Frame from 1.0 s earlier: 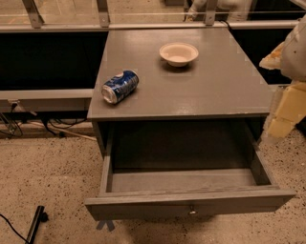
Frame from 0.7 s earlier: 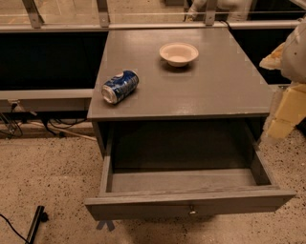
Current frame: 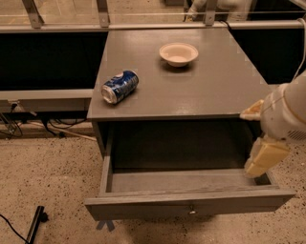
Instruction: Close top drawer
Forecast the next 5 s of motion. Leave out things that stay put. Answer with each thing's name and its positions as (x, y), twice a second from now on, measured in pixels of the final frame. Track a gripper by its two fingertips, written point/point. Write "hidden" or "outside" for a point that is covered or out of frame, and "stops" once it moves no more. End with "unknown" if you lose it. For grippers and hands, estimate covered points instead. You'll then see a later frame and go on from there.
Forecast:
gray wooden top drawer: (185, 169) (185, 169) (185, 169) (185, 169) (185, 169) (185, 165) (183, 153) (181, 147) (181, 144) (181, 144) (180, 141)
robot gripper with yellow fingers: (241, 116)/(248, 174) (242, 149)/(246, 187) (243, 181)/(245, 201) (241, 206)/(241, 212) (231, 213)/(231, 219) (219, 199)/(219, 204) (209, 177)/(209, 182) (201, 168)/(200, 172) (200, 166)/(200, 171) (206, 171)/(205, 175) (207, 168)/(206, 173)

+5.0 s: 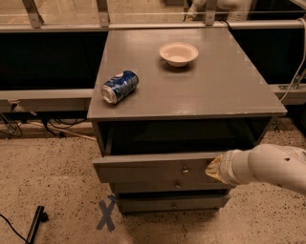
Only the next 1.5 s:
gray wooden top drawer: (180, 141) (180, 137) (179, 134) (178, 132)
robot gripper with yellow fingers: (207, 168)/(206, 173) (205, 163)/(204, 167) (202, 157)/(202, 161) (201, 153)/(200, 157)

